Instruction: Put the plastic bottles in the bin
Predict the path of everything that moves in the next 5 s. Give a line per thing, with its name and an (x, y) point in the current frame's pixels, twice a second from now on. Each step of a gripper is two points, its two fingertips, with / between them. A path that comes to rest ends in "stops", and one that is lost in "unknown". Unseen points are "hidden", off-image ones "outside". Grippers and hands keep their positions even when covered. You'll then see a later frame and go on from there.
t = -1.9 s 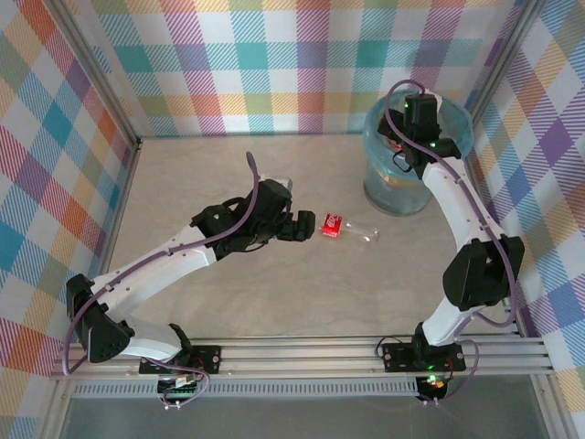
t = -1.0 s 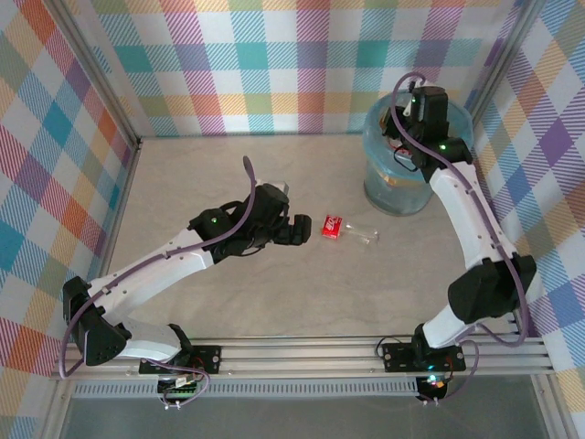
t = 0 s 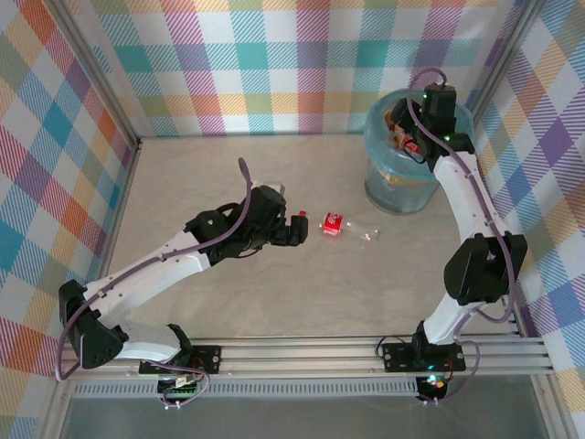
clear cola bottle with red cap: (344, 228) (344, 228) (344, 228) (344, 228) (344, 228) (344, 228) (344, 228) (344, 228) (339, 230) (328, 236) (331, 244)
robot's left gripper: (264, 221)/(299, 224) (261, 224)/(296, 227) (260, 225)/(296, 228) (248, 221)/(285, 223) (227, 216)/(265, 217) (219, 238)/(257, 236) (247, 214)/(282, 215) (316, 196)/(341, 196) (319, 219)/(343, 218) (308, 227)/(331, 223) (301, 237)/(325, 232)
robot's right gripper: (402, 110)/(420, 121) (413, 122)/(432, 136) (406, 110)/(422, 124) (338, 134)/(360, 136) (330, 178)/(354, 174) (314, 226)/(341, 215) (348, 234)/(377, 247) (362, 232)/(386, 253) (352, 234)/(375, 254) (337, 228)/(359, 248) (334, 225)/(355, 244)

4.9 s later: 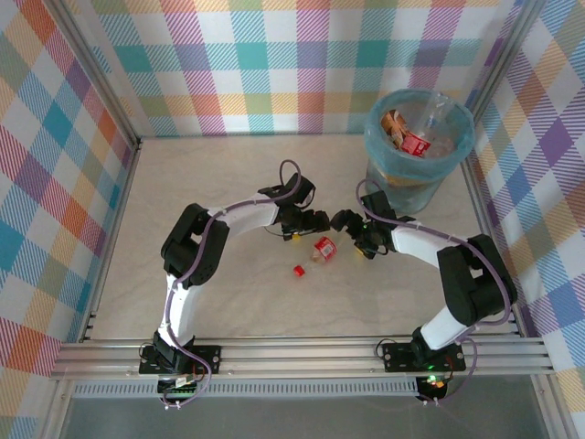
clear cola bottle with red cap: (331, 243) (333, 246) (334, 247) (338, 233) (347, 195) (394, 114) (401, 97) (397, 106) (405, 119) (405, 125) (401, 127)
robot's left gripper: (302, 236)/(325, 230) (301, 238)/(324, 233) (296, 238)/(320, 233) (282, 223)/(309, 221) (259, 200)/(289, 199) (257, 202)/(288, 201) (259, 203)/(289, 202) (259, 203)/(289, 203) (261, 206)/(291, 206) stops
robot's right gripper: (334, 226)/(356, 245) (330, 214)/(352, 230) (332, 220)/(350, 230) (334, 216)/(349, 222) (345, 163)/(360, 167) (394, 78)/(414, 80) (396, 46)/(417, 46) (391, 80)/(409, 80) (405, 103)/(422, 108) (394, 114)/(417, 123) (392, 111)/(425, 125)

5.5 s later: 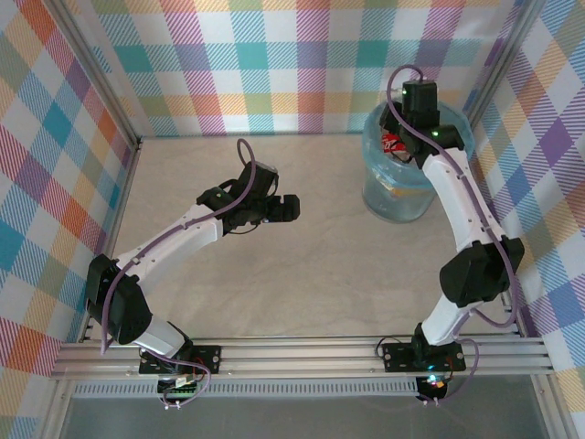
robot's left gripper: (262, 208)/(292, 207) (261, 211)/(291, 210) (261, 211)/(291, 210) (261, 211)/(291, 210) (260, 212)/(290, 211) (259, 212)/(289, 211) (259, 212)/(289, 211) (259, 212)/(289, 211) (259, 213)/(289, 212) (237, 200)/(269, 199) (176, 211)/(212, 203)
robot's right gripper: (391, 113)/(407, 119) (396, 122)/(413, 130) (413, 125)/(430, 137) (397, 116)/(418, 130) (383, 118)/(401, 127) (391, 124)/(405, 132) (403, 120)/(415, 130) (398, 119)/(415, 137) (399, 109)/(418, 129) (389, 123)/(412, 135) (391, 216)/(427, 217)

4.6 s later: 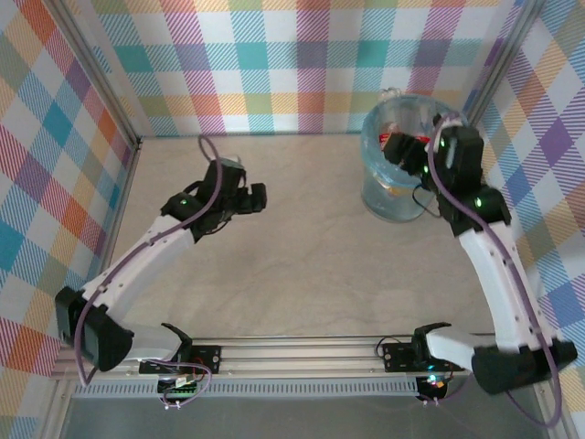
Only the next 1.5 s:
robot's left gripper: (224, 195)/(257, 192) (175, 219)/(209, 212) (179, 225)/(211, 222) (188, 219)/(218, 217)
robot's right gripper: (392, 140)/(417, 149) (389, 224)/(423, 224) (383, 223)/(413, 220) (389, 207)/(419, 208)

